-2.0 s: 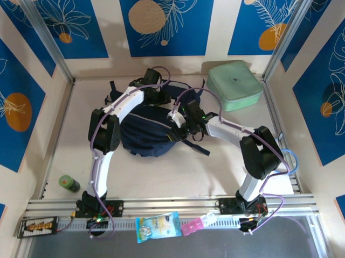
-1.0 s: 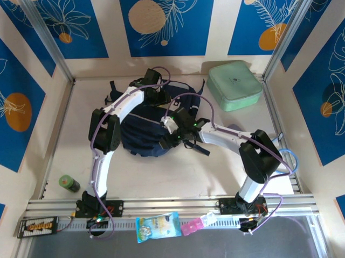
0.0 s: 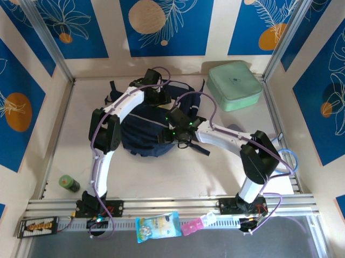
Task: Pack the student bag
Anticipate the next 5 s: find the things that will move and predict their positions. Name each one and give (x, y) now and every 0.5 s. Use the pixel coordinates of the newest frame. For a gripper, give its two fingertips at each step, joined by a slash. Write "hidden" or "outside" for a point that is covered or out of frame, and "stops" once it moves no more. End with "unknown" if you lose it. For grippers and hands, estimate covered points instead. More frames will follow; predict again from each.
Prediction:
left gripper: (165, 103)/(163, 105) (165, 103)/(163, 105) (165, 103)/(163, 105) (161, 104)/(158, 109) (159, 118)/(156, 125) (160, 135)/(159, 142) (162, 136)/(161, 141) (164, 137)/(162, 140) (164, 138)/(163, 141) (164, 140)/(162, 143) (167, 141)/(166, 144)
right gripper: (159, 144)/(158, 137) (160, 144)/(160, 140) (159, 145)/(158, 141) (170, 134)/(167, 128) (177, 128)/(171, 122) (176, 131)/(167, 125) (178, 129)/(168, 124) (181, 126)/(170, 123) (183, 125)/(171, 122) (185, 124)/(174, 122) (191, 120)/(183, 116)

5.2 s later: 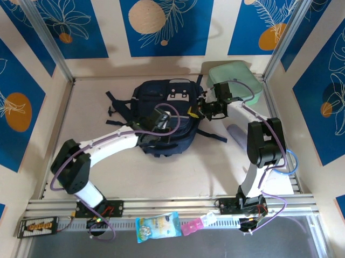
navy blue backpack: (166, 116) (170, 118) (175, 120) (176, 121) (176, 121) (167, 119) (156, 117) stops
lavender glasses case: (240, 138) (240, 138) (240, 138) (240, 138) (240, 138) (240, 138) (240, 138) (240, 138) (237, 137) (233, 137) (231, 137)
left gripper: (169, 141)/(168, 144) (171, 141)/(169, 144) (183, 143)/(181, 145) (185, 145)/(181, 148) (169, 145)/(166, 148) (153, 142)/(151, 145) (146, 139)/(143, 143) (151, 129)/(148, 136) (155, 125)/(151, 133) (156, 125)/(152, 133) (161, 124)/(157, 132)
right gripper: (195, 118)/(188, 113) (205, 116)/(197, 107) (207, 129)/(201, 122) (206, 131)/(201, 125) (206, 129)/(200, 122) (196, 125)/(189, 118) (196, 114)/(192, 109) (240, 132)/(226, 118) (246, 141)/(228, 124) (240, 145)/(220, 130) (236, 144)/(220, 132)

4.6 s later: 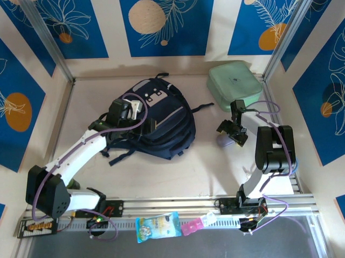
navy blue backpack: (154, 117) (154, 117) (154, 117) (154, 117) (156, 118) (160, 120) (163, 121) (162, 120) (161, 119) (160, 114) (161, 116)
lavender glasses case: (232, 137) (231, 137) (229, 134) (224, 130) (217, 125) (201, 116) (184, 110) (178, 111) (171, 111) (166, 109) hidden
left gripper: (156, 125)/(153, 133) (162, 124)/(158, 132) (177, 134)/(169, 139) (173, 130)/(167, 134) (167, 121)/(164, 124) (166, 110)/(163, 113) (169, 105)/(166, 107) (169, 104)/(166, 106) (169, 102)/(166, 104) (168, 100)/(165, 102) (180, 100)/(170, 105)
right gripper: (239, 146)/(218, 131) (236, 144)/(220, 132) (232, 141)/(218, 129) (227, 138)/(215, 126) (220, 133)/(210, 122) (206, 124)/(196, 113) (191, 119)/(180, 107) (186, 119)/(175, 108) (181, 118)/(171, 108) (176, 115)/(168, 107) (206, 116)/(202, 109)

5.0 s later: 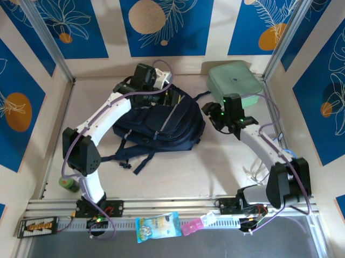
left gripper: (180, 100)/(170, 105) (154, 113)/(147, 120) (153, 118)/(146, 126) (154, 121)/(144, 128) (155, 120)/(143, 129) (157, 119)/(141, 130) (158, 118)/(140, 130) (158, 118)/(140, 130) (158, 118)/(140, 130) (154, 119)/(138, 131) (143, 112)/(133, 125)
right gripper: (206, 116)/(202, 109) (200, 119)/(196, 113) (189, 121)/(184, 116) (184, 122)/(181, 116) (178, 127)/(175, 122) (171, 133)/(169, 127) (165, 138)/(164, 132) (166, 138)/(164, 135) (166, 138)/(165, 135) (175, 137)/(173, 135) (175, 134)/(173, 132)

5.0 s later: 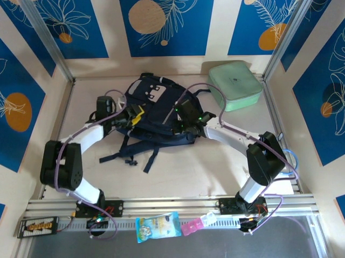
navy blue backpack: (159, 111) (146, 112) (144, 113) (145, 113) (146, 113) (147, 113) (156, 114) (156, 112) (152, 110) stops
left gripper: (143, 112)/(133, 125) (132, 120)/(122, 135) (133, 122)/(123, 135) (133, 123)/(126, 133) (134, 123)/(127, 133) (134, 122)/(127, 132) (138, 119)/(130, 126) (135, 112)/(128, 118) (136, 112)/(125, 124) (137, 115)/(128, 127) (138, 118)/(131, 126)
right gripper: (175, 134)/(173, 132) (144, 133)/(142, 127) (140, 135)/(137, 128) (144, 135)/(142, 129) (157, 131)/(155, 125) (159, 131)/(157, 126) (171, 132)/(170, 126) (160, 134)/(158, 127) (146, 134)/(145, 127) (146, 135)/(144, 128) (157, 133)/(154, 127)

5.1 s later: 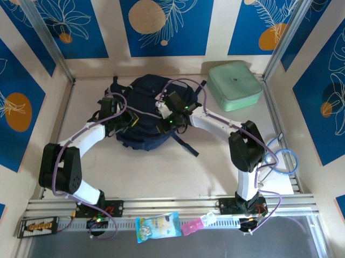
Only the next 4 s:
navy blue backpack: (154, 111) (155, 111) (161, 113) (166, 115) (172, 118) stops
left gripper: (139, 118)/(132, 126) (139, 118)/(132, 126) (141, 112)/(135, 121) (142, 106)/(139, 115) (144, 101)/(142, 110) (136, 113)/(134, 122) (127, 126)/(126, 134) (125, 132)/(123, 140) (125, 129)/(123, 138)
right gripper: (160, 133)/(156, 127) (169, 125)/(165, 118) (185, 118)/(183, 111) (201, 112)/(200, 104) (217, 106)/(217, 97) (219, 115)/(219, 106) (221, 124)/(222, 116) (217, 131)/(218, 123) (216, 132)/(216, 124)

